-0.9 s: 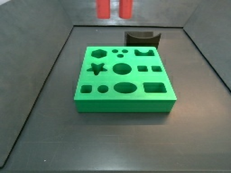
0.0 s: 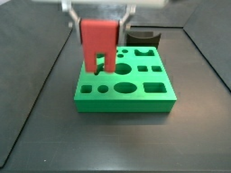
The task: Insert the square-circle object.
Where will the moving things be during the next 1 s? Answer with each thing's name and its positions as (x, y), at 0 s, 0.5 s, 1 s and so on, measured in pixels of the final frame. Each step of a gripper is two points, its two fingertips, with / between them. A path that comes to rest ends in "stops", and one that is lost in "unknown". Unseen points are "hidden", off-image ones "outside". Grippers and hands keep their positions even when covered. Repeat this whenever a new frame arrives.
red two-pronged square-circle peg: (100, 43) (95, 66) (92, 68)
robot gripper: (80, 43)/(119, 45) (77, 66)/(113, 68) (74, 68)/(110, 70)

